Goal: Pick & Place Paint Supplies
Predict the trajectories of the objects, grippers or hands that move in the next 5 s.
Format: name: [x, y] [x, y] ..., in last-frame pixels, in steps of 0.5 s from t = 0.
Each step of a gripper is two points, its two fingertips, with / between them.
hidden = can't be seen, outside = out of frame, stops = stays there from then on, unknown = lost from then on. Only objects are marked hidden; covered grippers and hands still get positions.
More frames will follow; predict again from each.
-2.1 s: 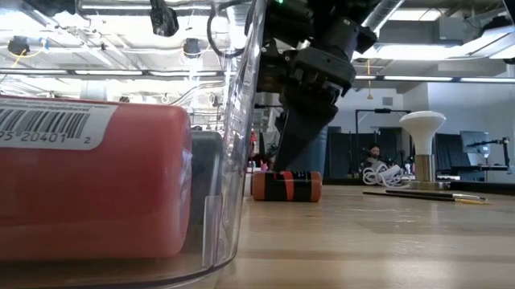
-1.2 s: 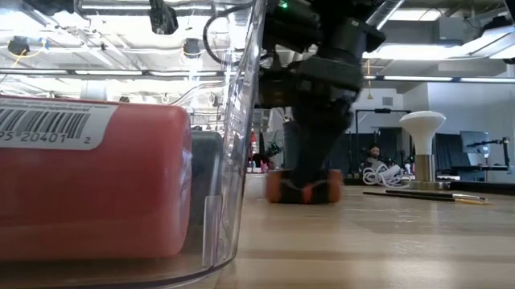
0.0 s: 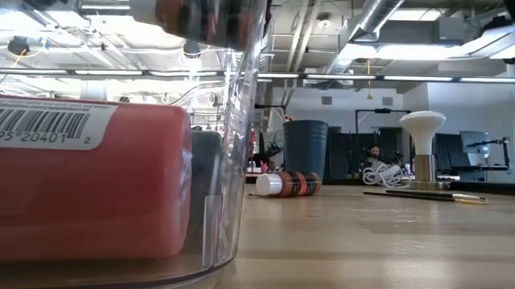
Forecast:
orange paint bottle: [197, 16] [180, 48] [163, 80] [153, 107] [175, 115] [197, 122] [205, 125] stops
clear plastic bin: [121, 140] [122, 140] [124, 140] [126, 140] [132, 136] [138, 132] stops
robot's left gripper: outside outside outside outside outside outside outside [207, 19]/[207, 19] [286, 96]/[286, 95] [310, 106]/[320, 94] [286, 136]/[294, 131]
robot's right gripper: [213, 16]/[214, 29] [190, 21]/[191, 36] [160, 15]/[165, 31] [166, 121]/[174, 128] [231, 138]/[236, 142] [189, 100]/[213, 120] outside/[187, 27] outside outside outside outside

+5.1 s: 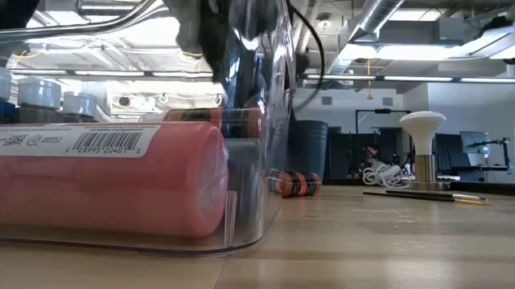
burnt sienna paint bottle: [290, 184] [290, 184] [290, 180] [290, 174] [274, 134] [233, 43] [183, 8] [149, 54] [148, 94] [164, 110] [167, 113]
robot's left gripper: [285, 152]/[297, 145] [292, 171]/[307, 171] [293, 181]/[303, 180] [288, 189]/[294, 189] [290, 161]/[295, 161] [264, 59]/[267, 54] [200, 19]/[198, 5] [172, 79]/[165, 64] [184, 122]/[172, 108] [190, 97]/[169, 65] [193, 77]/[194, 61]

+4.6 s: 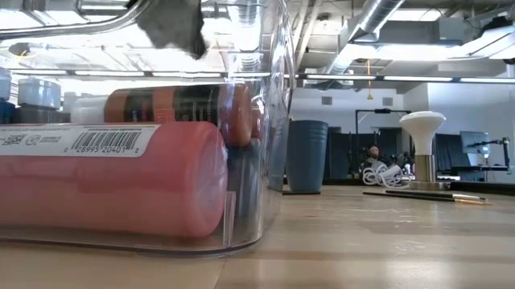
robot's left gripper: [199, 55]/[183, 16] [176, 95]/[177, 81] [78, 113]/[78, 112] [80, 98]/[80, 98] [79, 125]/[79, 125] [84, 136]/[84, 136] [194, 46]/[194, 46] [185, 131]/[192, 127] [175, 150]/[190, 143] [162, 171]/[176, 166] [147, 188]/[157, 186]

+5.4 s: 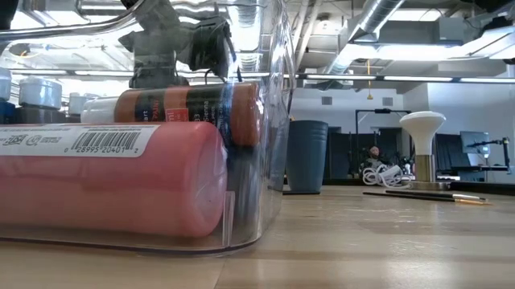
pink paint bottle: hidden hidden hidden [167, 48] [177, 52] [187, 57] [194, 69] [201, 82] stops
robot's left gripper: [160, 187]/[160, 186] [184, 161]/[185, 160] [225, 80]/[226, 79] [188, 49]/[187, 46] [208, 61]/[207, 58] [201, 62]/[199, 59] [217, 72]/[210, 63] [229, 80]/[211, 56] [217, 40]/[224, 28] [109, 99]/[127, 97] [86, 147]/[111, 146]

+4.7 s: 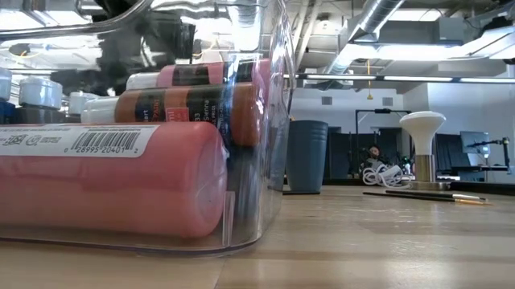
blue-grey cup: [306, 156] [306, 156] [306, 156] [306, 156] [306, 156] [306, 156] [306, 156] [306, 156] [310, 156] [324, 155] [324, 155]
robot's left gripper: [112, 123]/[135, 119] [83, 161]/[108, 159] [84, 177]/[107, 174] [93, 183]/[104, 181] [124, 180]/[129, 179] [150, 149]/[151, 149] [224, 136]/[224, 136] [230, 159]/[230, 159] [276, 159]/[276, 159] [274, 169]/[274, 169] [274, 169]/[274, 169]

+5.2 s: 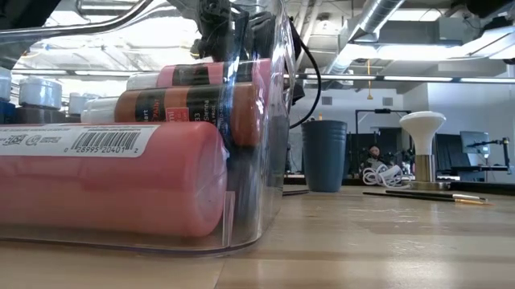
yellow paint bottle: hidden hidden [297, 183] [306, 183] [292, 184] [298, 184] [310, 184] [297, 184] [279, 184] hidden [273, 184]
dark-handled paintbrush: [279, 194] [286, 195] [306, 195] [337, 197] [367, 199] [374, 200] [375, 200] [385, 201] [380, 200] [386, 201] [380, 200]
robot's left gripper: [274, 169]/[274, 169] [280, 120]/[280, 120] [266, 154]/[282, 146] [268, 160]/[289, 150] [298, 148]/[307, 144] [296, 161]/[296, 160] [305, 159]/[305, 159] [305, 173]/[305, 173] [295, 167]/[295, 167] [267, 124]/[269, 123] [256, 166]/[276, 157]

